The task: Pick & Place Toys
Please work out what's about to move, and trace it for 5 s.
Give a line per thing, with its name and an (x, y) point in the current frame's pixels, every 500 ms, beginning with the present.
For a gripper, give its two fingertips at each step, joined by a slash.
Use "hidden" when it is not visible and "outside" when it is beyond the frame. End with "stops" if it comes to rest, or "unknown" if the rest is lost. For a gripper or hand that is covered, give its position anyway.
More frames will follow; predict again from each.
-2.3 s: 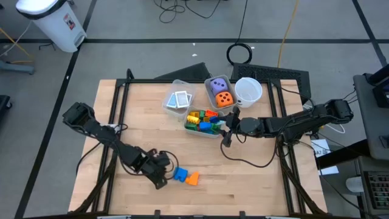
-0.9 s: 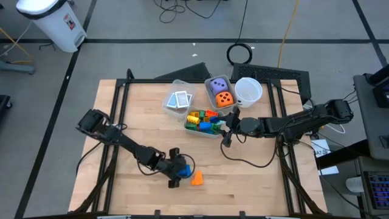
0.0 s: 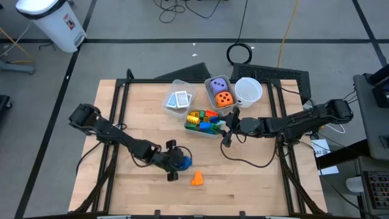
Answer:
blue toy block: (185, 162) (193, 155) (193, 155) (189, 150) (183, 151) (179, 152) (178, 151) hidden hidden hidden (192, 130)
robot's left gripper: (185, 159)/(186, 165) (191, 146)/(191, 147) (193, 151)/(196, 160) (185, 147)/(189, 157) (168, 145)/(175, 155) (174, 149)/(182, 156) (166, 147)/(173, 156) (162, 145)/(170, 154) (162, 144)/(168, 154) (165, 146)/(170, 154) (185, 130)/(190, 140)

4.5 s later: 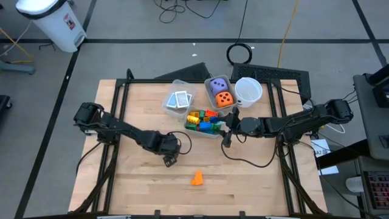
blue toy block: hidden (192, 130) (196, 124) (193, 121) stops
orange toy block: (197, 179) (197, 179) (197, 179) (197, 179) (197, 179) (197, 178) (194, 173) (177, 164) (176, 165) hidden (177, 167)
robot's left gripper: (165, 146)/(170, 154) (185, 130)/(190, 140) (192, 118)/(198, 126) (192, 113)/(200, 125) (195, 141)/(199, 156) (202, 173)/(200, 189) (191, 166)/(192, 178) (187, 155)/(187, 168) (178, 156)/(184, 164) stops

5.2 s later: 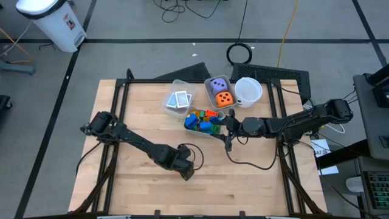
orange toy block: (177, 167) (177, 165) hidden (190, 146) (205, 120) (209, 124) (210, 127) (207, 128) stops
robot's left gripper: (179, 158)/(188, 167) (176, 157)/(186, 165) (176, 162)/(182, 166) (189, 147)/(193, 152) (206, 121)/(209, 126) (215, 121)/(217, 127) (212, 121)/(216, 131) (192, 102)/(196, 115) (157, 104)/(159, 119) (157, 113)/(159, 126) (156, 114)/(158, 127)
robot's right gripper: (210, 133)/(212, 124) (210, 133)/(212, 124) (211, 133)/(212, 124) (216, 130)/(217, 120) (220, 129)/(221, 119) (219, 130)/(219, 120) (219, 131)/(220, 120) (219, 130)/(220, 120) (223, 130)/(224, 120) (230, 128)/(231, 117) (239, 124)/(241, 114)

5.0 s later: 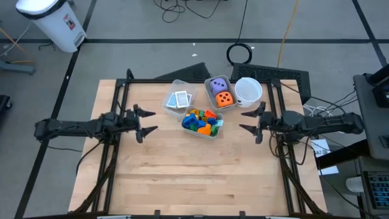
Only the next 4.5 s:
robot's right gripper: (239, 124)/(241, 114) (247, 127)/(247, 117) (245, 133)/(244, 124) (242, 135)/(242, 126) stops

